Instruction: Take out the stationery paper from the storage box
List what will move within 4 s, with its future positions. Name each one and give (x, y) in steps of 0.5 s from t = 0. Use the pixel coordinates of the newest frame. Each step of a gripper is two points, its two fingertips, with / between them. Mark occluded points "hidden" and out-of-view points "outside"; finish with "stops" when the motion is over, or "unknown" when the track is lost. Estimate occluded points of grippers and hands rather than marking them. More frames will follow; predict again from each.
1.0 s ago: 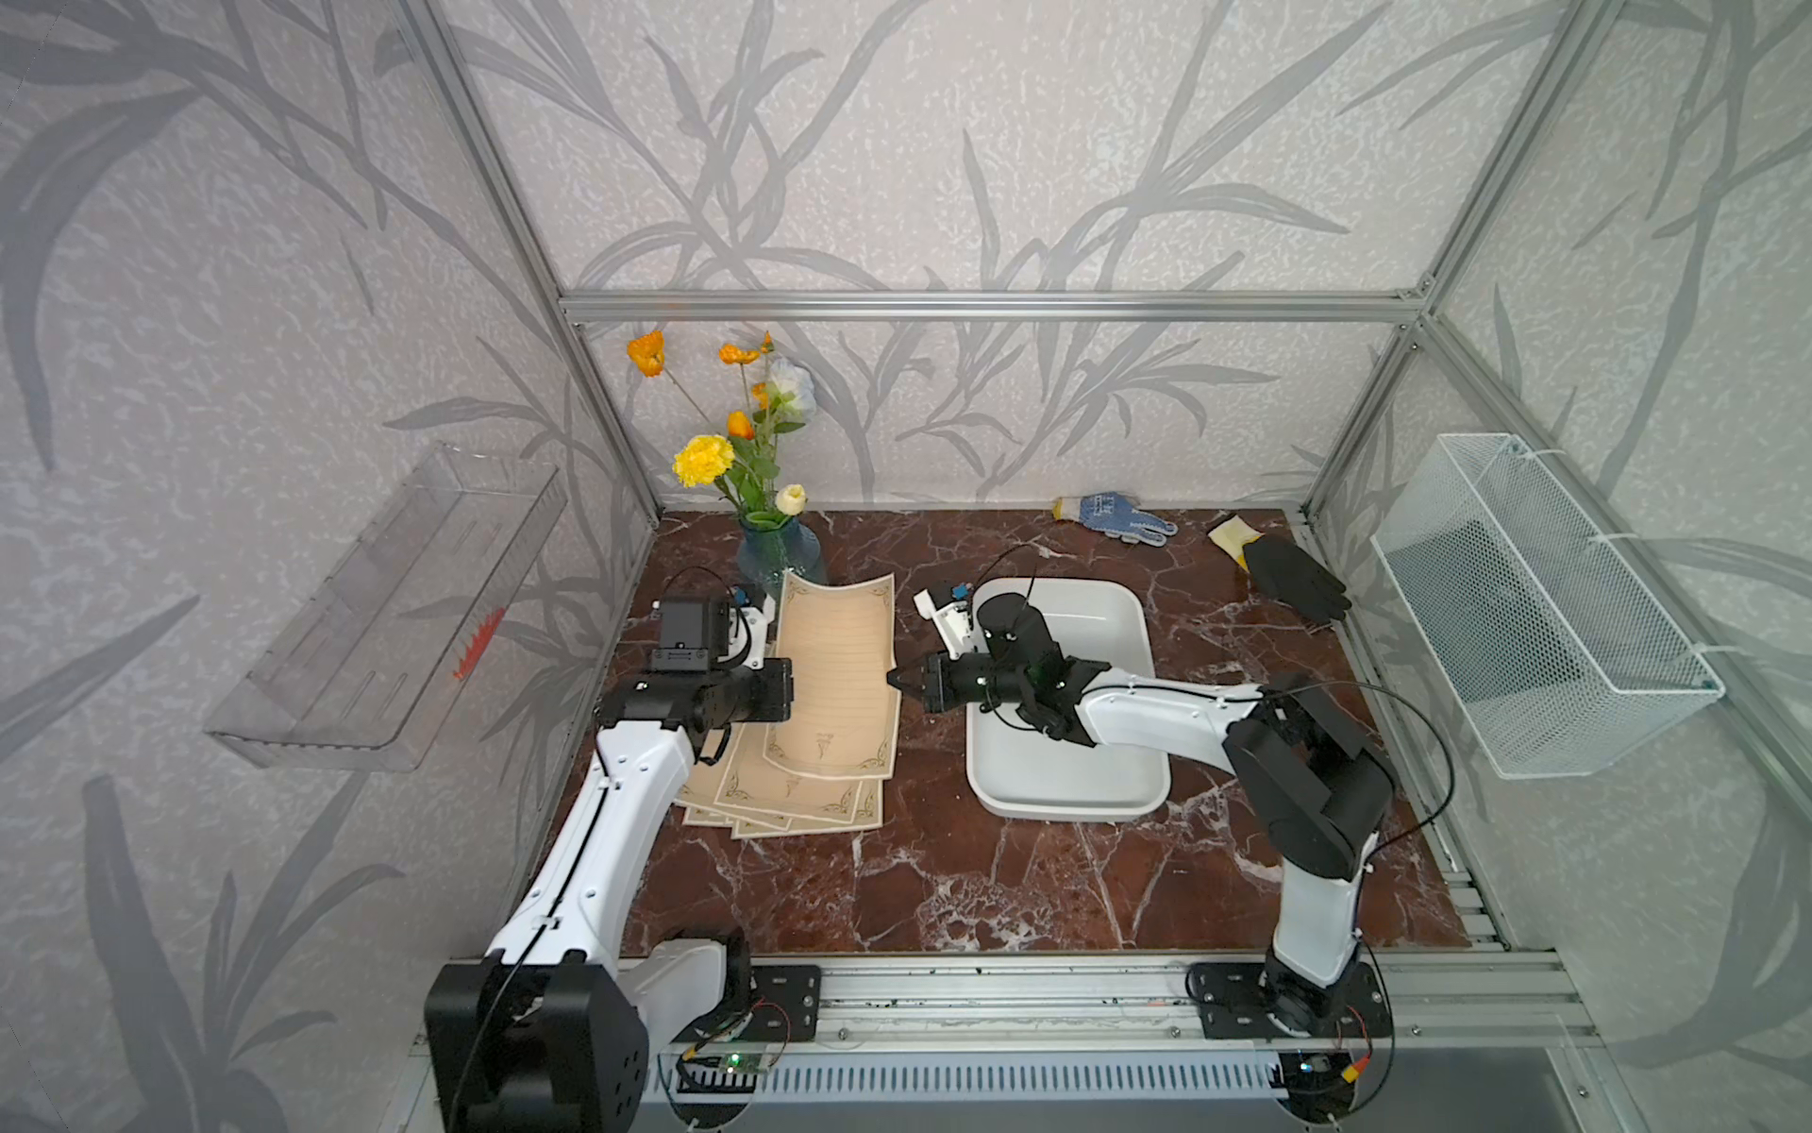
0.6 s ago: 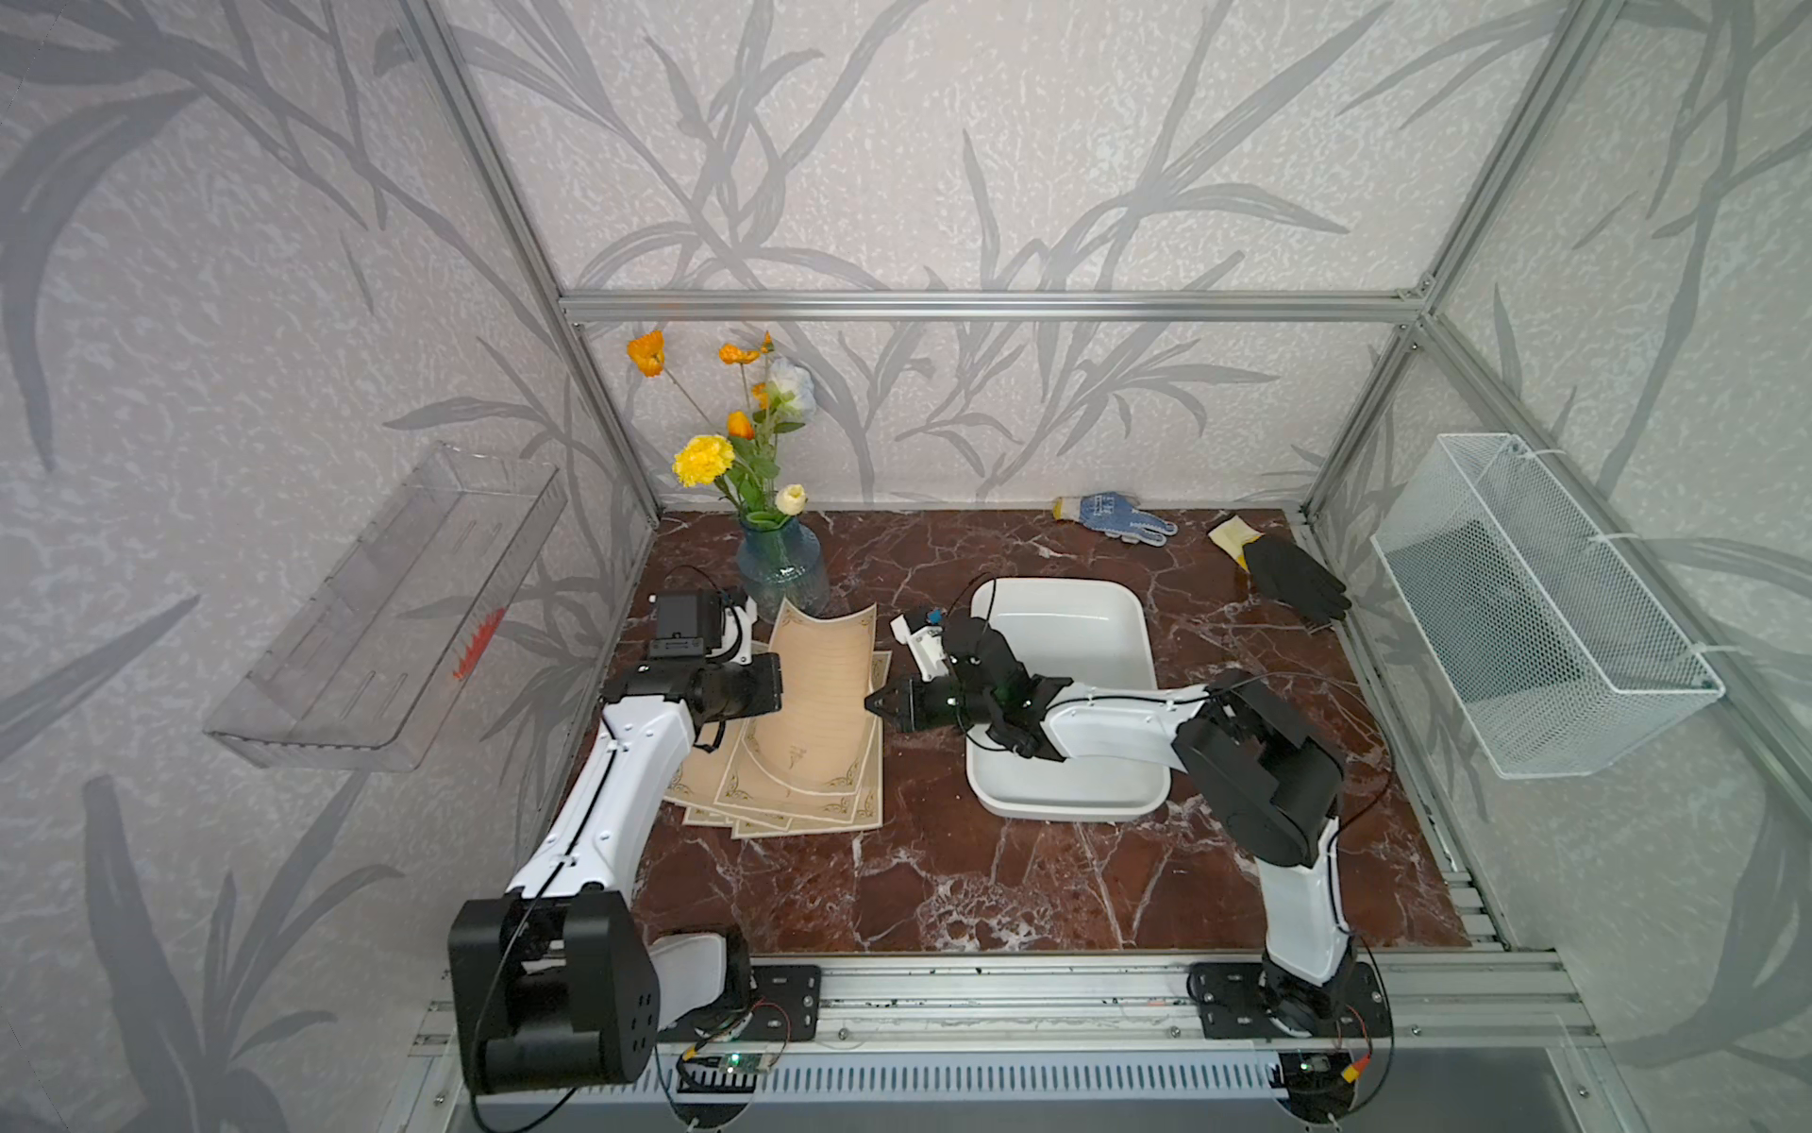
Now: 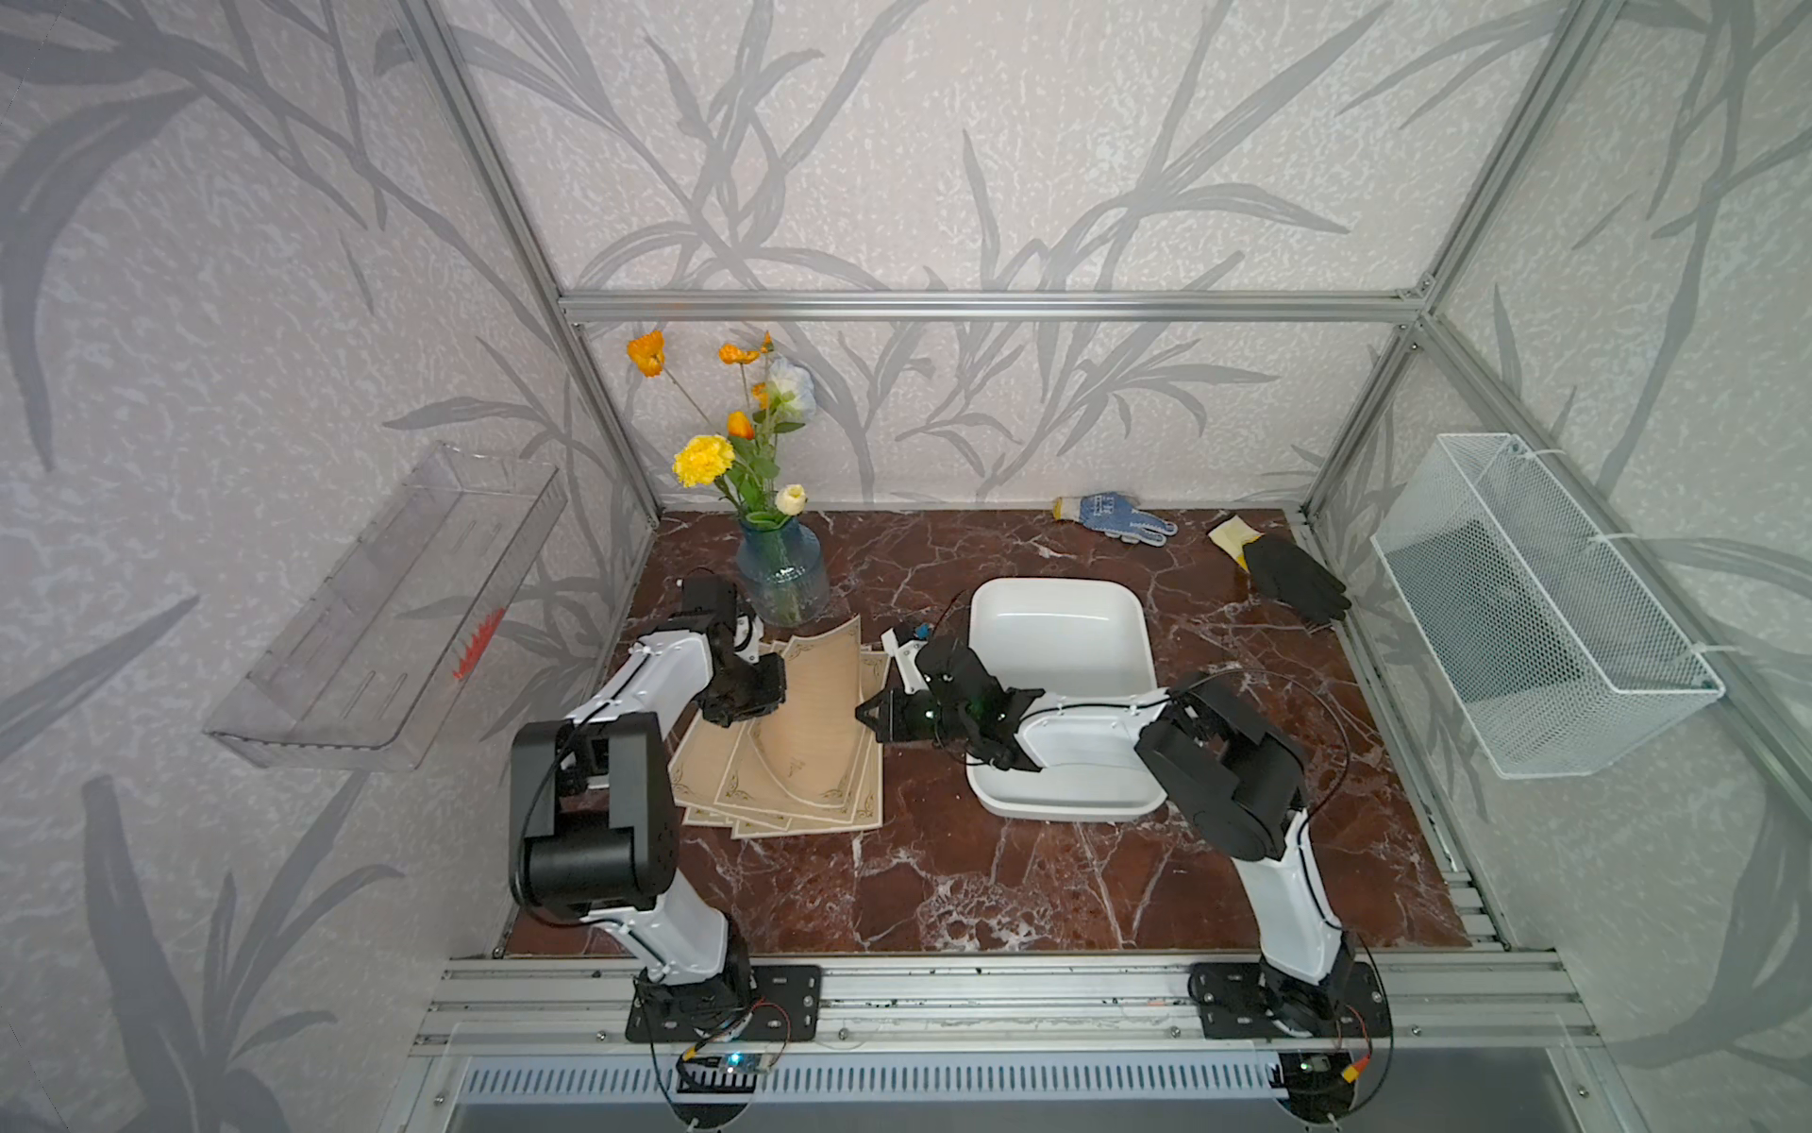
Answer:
robot's left gripper: (773, 706)/(774, 705) (767, 707)/(769, 707) (751, 721)/(772, 714) (721, 719)/(758, 710) (677, 676)/(718, 666) (755, 619)/(804, 617) (741, 646)/(791, 642) (722, 669)/(771, 663) (736, 672)/(787, 670)
robot's right gripper: (851, 712)/(851, 712) (855, 716)/(855, 716) (852, 725)/(868, 727) (849, 724)/(888, 729) (852, 696)/(900, 694) (997, 591)/(1064, 568) (1212, 677)/(1284, 683) (1156, 673)/(1217, 663) (1157, 660)/(1219, 651)

